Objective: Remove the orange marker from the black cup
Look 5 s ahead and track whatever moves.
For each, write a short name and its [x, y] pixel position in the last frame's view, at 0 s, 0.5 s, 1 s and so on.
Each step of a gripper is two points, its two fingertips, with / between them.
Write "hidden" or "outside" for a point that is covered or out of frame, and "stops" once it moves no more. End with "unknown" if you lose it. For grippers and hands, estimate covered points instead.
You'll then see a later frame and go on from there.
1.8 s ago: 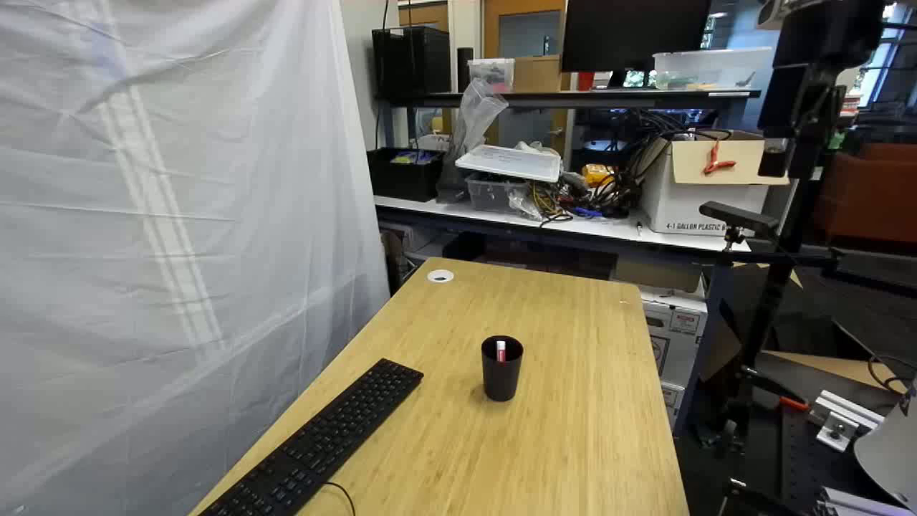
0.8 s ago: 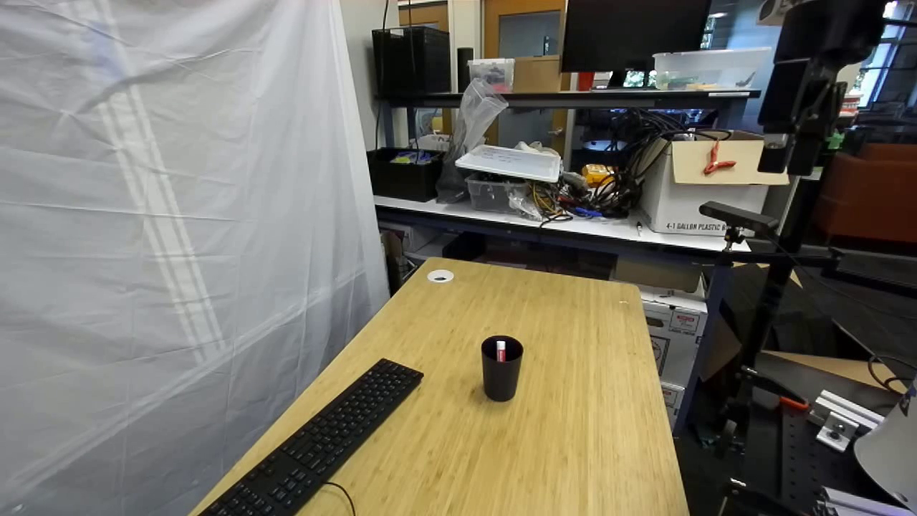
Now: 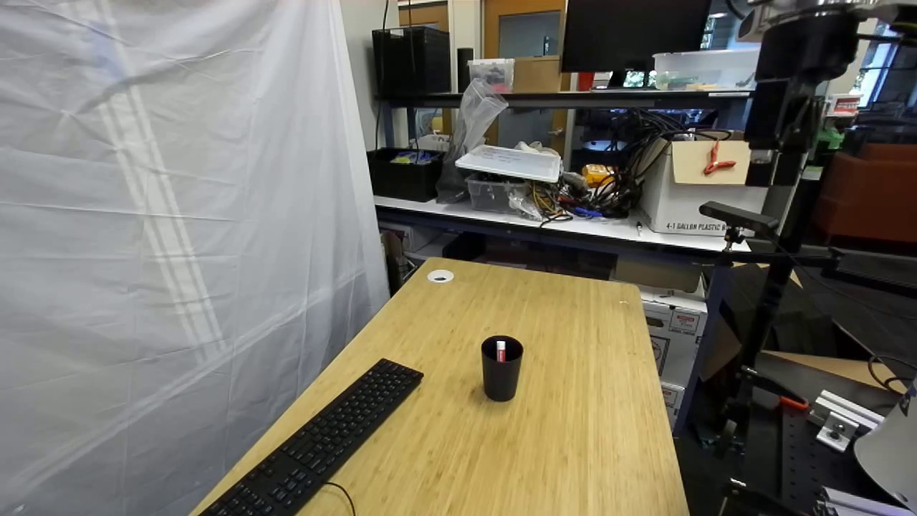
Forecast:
gripper: [777, 183]/[754, 184] [726, 210]/[709, 219] [686, 236]/[682, 256] [639, 234]/[647, 257] [605, 243]/[625, 267] [586, 248]/[611, 272] [552, 270]/[570, 295] [539, 291]/[556, 318] stops

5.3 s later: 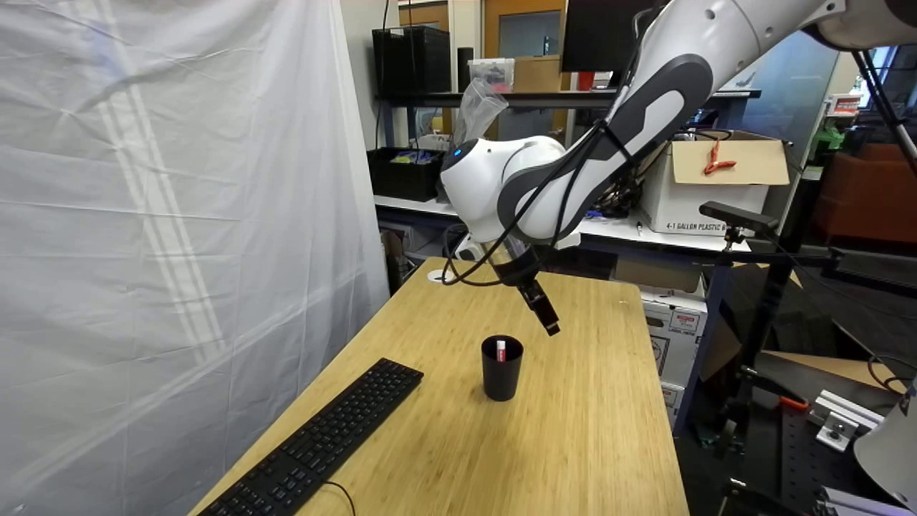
gripper: [533, 304]/[552, 330] [510, 328]/[539, 350] [505, 332]/[539, 346] [499, 329]/[534, 341] [489, 337]/[524, 348] [487, 337]/[519, 346] [496, 339]/[510, 343] [503, 350]/[518, 354] [499, 347]/[518, 351] [498, 341]/[516, 346] [492, 333]/[512, 339]

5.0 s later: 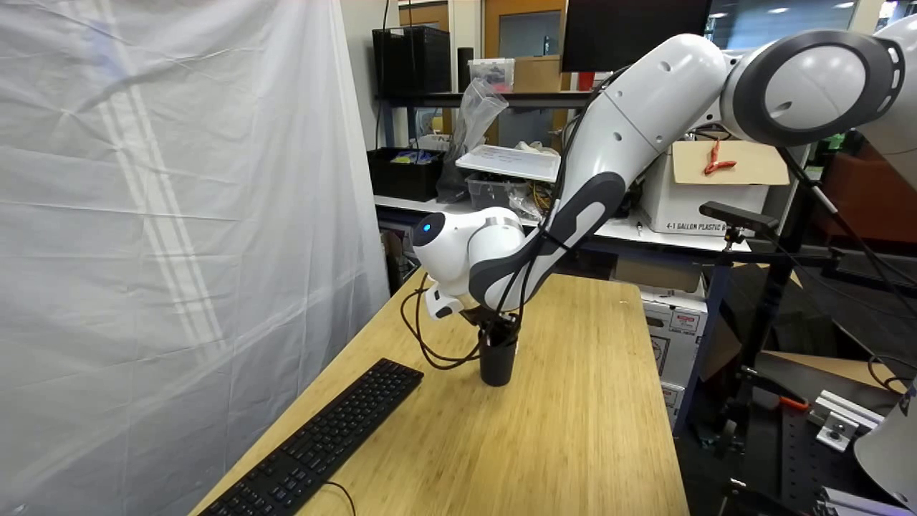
orange marker: [500, 355] [500, 354] [500, 354] [501, 356] [502, 358] [503, 359] [503, 342] [506, 313] [514, 303] [523, 304] [530, 309]
gripper: [492, 333]/[512, 339] [490, 332]/[509, 338] [488, 333]/[506, 339] [490, 339]/[510, 345] [500, 343]/[513, 347] [506, 344]/[513, 347] [501, 324]/[507, 326] [512, 292]/[519, 295] [518, 275]/[522, 279] [531, 283]/[534, 287] [541, 299]/[541, 304]

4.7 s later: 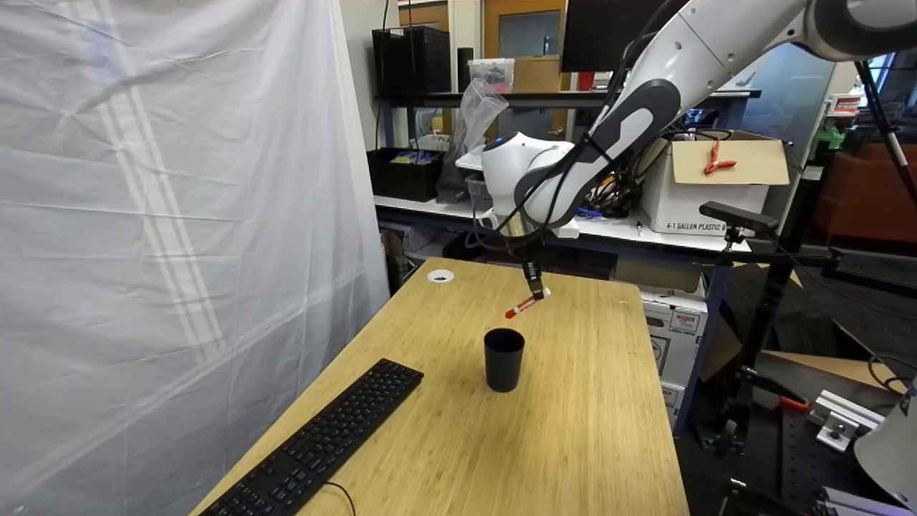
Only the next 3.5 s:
orange marker: [527, 304] [532, 314] [530, 323] [529, 336] [534, 351] [539, 347] [546, 340] [553, 332]
gripper: [536, 292]/[538, 297] [543, 305]/[543, 310] [540, 319]/[539, 324] [537, 323]/[535, 328] [540, 319]/[534, 333] stops

